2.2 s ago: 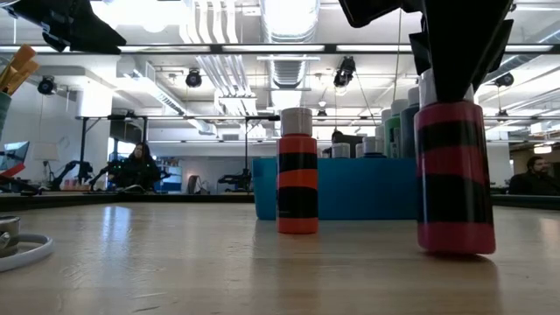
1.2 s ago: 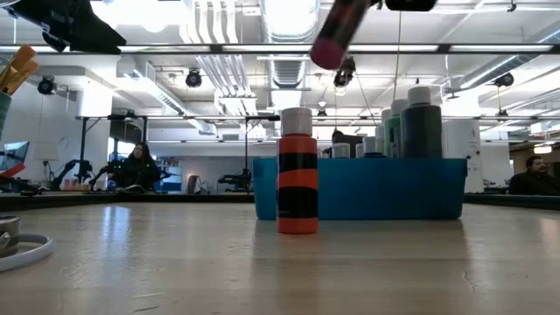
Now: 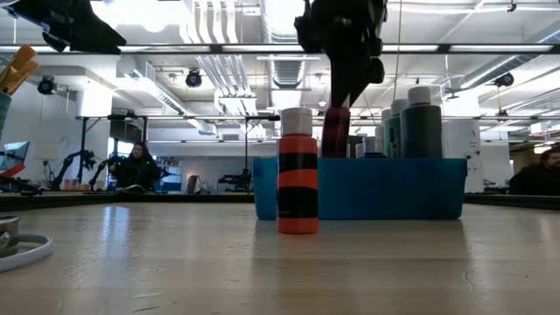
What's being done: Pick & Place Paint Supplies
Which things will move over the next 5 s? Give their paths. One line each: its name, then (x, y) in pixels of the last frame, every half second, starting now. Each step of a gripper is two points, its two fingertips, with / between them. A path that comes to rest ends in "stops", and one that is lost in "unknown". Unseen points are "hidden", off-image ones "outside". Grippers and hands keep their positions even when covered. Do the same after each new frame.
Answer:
magenta paint bottle with black stripes: (336, 131) (346, 158) (346, 165) (345, 171) stops
robot's right gripper: (334, 107)/(338, 112) (343, 133)/(347, 135) (343, 151)/(347, 153) (341, 155)/(347, 157) (339, 138)/(346, 142) (333, 62)/(337, 72) outside outside outside outside outside

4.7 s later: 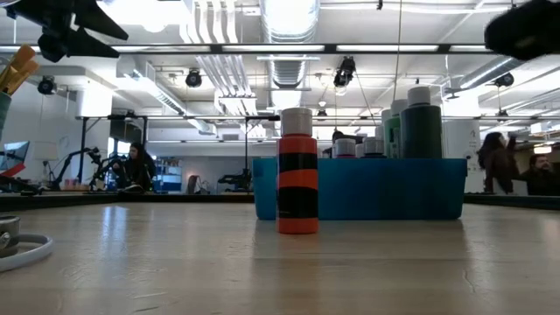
robot's left gripper: (126, 61)/(136, 46) (127, 61)/(135, 44) (127, 62)/(135, 43) (132, 37)/(137, 9) outside outside outside outside outside outside outside
robot's right gripper: outside outside outside outside (485, 36)/(460, 35) outside outside outside outside outside outside

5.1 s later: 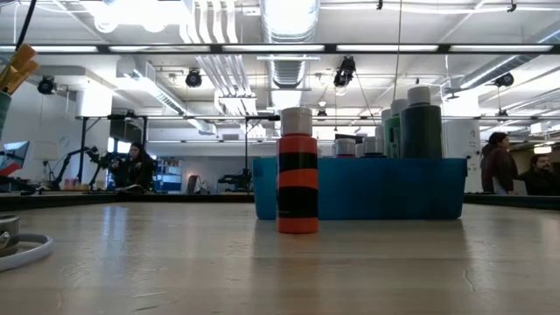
yellow paint bottle with black stripes: hidden hidden hidden hidden hidden hidden hidden hidden hidden (309, 9) (338, 55)
robot's right gripper: outside outside outside outside outside outside outside outside outside outside (334, 27)/(336, 36)

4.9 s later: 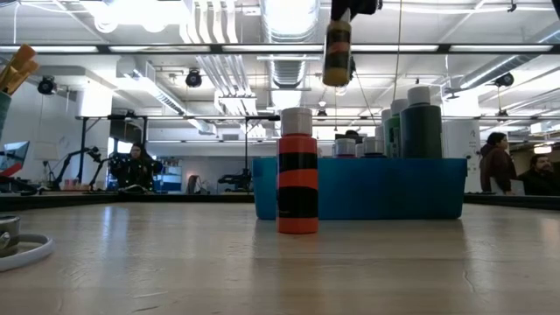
yellow paint bottle with black stripes: (338, 46) (341, 88) (344, 124) (347, 151) (349, 173) stops
robot's right gripper: (334, 22)/(337, 30) (336, 61)/(338, 67) (334, 100)/(335, 104) (339, 137)/(339, 139) (341, 151)/(340, 152) (347, 146)/(346, 150) (336, 100)/(336, 112) (329, 11)/(325, 39) (302, 17)/(298, 48) (292, 38)/(287, 66) (321, 106)/(308, 120)

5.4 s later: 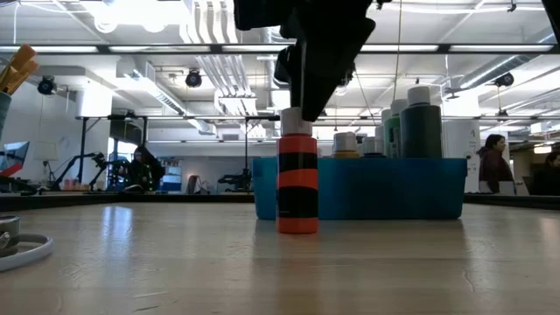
orange paint bottle with black stripes: (297, 171) (297, 171) (297, 171) (294, 155) (290, 117) (287, 97) (303, 146) (313, 172) (314, 178) stops
robot's right gripper: (307, 121)/(297, 133) (302, 138)/(296, 146) (290, 137)/(289, 147) (289, 136)/(288, 142) (294, 61)/(293, 71) (286, 72)/(287, 78) (295, 127)/(294, 129) (307, 149)/(307, 149) (307, 160)/(306, 160) (307, 157)/(307, 157) (301, 96)/(304, 104)

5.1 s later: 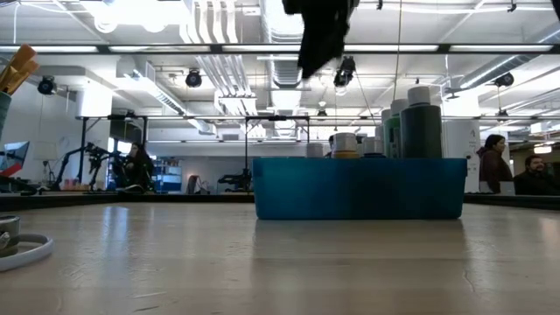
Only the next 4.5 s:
robot's left gripper: outside outside outside (128, 26)/(128, 23) (129, 23)/(128, 22) (108, 15)/(106, 13) (117, 53)/(116, 52) (119, 80)/(117, 79) (130, 96)/(129, 95) (130, 95)/(130, 94)
robot's right gripper: (298, 71)/(302, 82) outside outside (414, 26)/(414, 26) (422, 24)/(422, 24) (442, 16)/(442, 16) (457, 37)/(457, 37) (456, 69)/(456, 69) (460, 77)/(460, 77) (460, 76)/(460, 76)

